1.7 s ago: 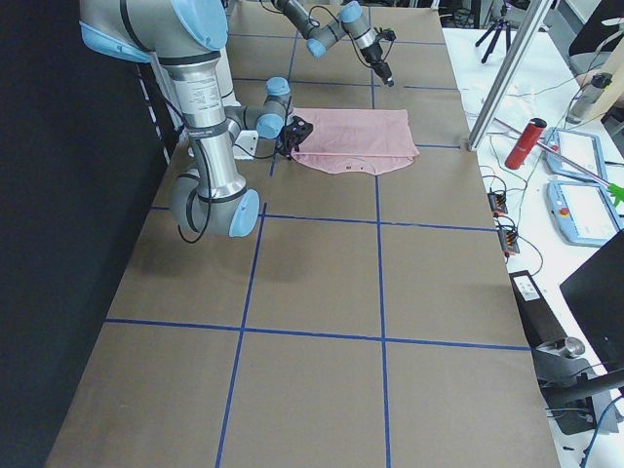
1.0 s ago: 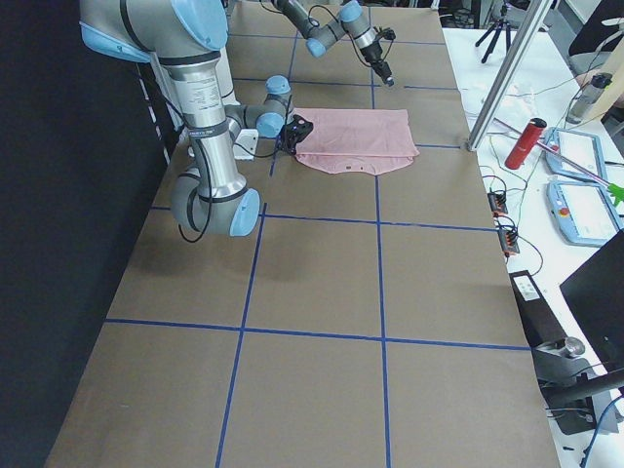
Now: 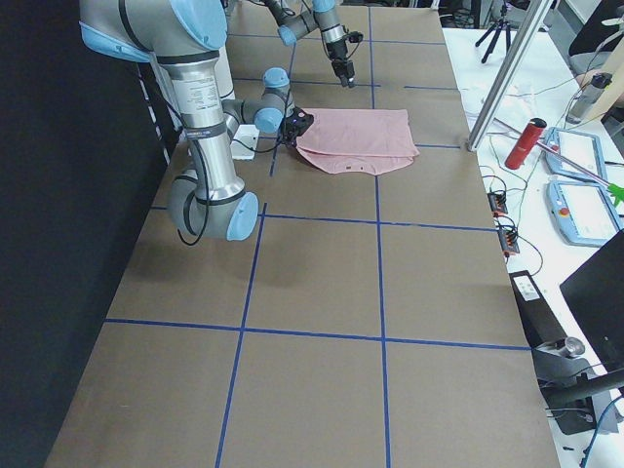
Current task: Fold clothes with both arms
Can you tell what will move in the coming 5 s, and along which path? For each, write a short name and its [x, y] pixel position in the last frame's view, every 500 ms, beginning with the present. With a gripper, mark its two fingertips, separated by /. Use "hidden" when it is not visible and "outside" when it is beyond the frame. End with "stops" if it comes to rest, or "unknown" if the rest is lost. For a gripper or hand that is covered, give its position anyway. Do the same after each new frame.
pink shirt: [356, 139] [356, 139] [356, 139] [356, 139] [356, 139] [354, 139] [349, 139] [342, 141] [354, 142] stops
robot's left gripper: [345, 89]/[351, 90] [309, 104]/[315, 107] [301, 108]/[307, 112] [296, 109]/[302, 113] [293, 111]/[298, 114] [294, 112]/[294, 112] [288, 94]/[289, 94] [309, 84]/[309, 84] [341, 92]/[341, 92] [358, 94]/[358, 94] [364, 92]/[364, 92]
robot's right gripper: [295, 146]/[295, 146] [295, 145]/[295, 146] [295, 145]/[295, 145] [295, 145]/[294, 145] [295, 145]/[294, 145] [294, 146]/[294, 146] [281, 136]/[281, 136] [309, 122]/[309, 123] [350, 119]/[350, 119] [371, 128]/[371, 128] [385, 131]/[385, 131]

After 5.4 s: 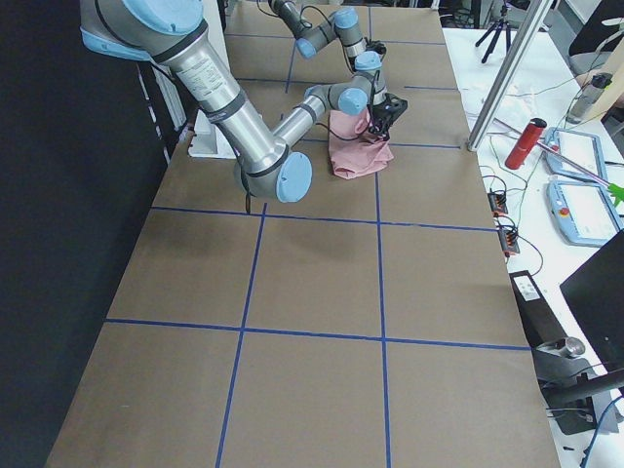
robot's left gripper: [372, 99]/[373, 100] [397, 92]/[401, 95] [391, 76]/[394, 79] [388, 31]/[387, 35] outside outside outside outside outside outside outside
robot's right gripper: [387, 141]/[387, 141] [406, 154]/[399, 163] [415, 161]/[404, 179] [427, 205]/[422, 231] [422, 253]/[427, 286] [387, 285]/[394, 320] [373, 288]/[379, 323] [365, 288]/[371, 322] [364, 285]/[370, 319] [363, 286]/[370, 319] [367, 279]/[375, 312]

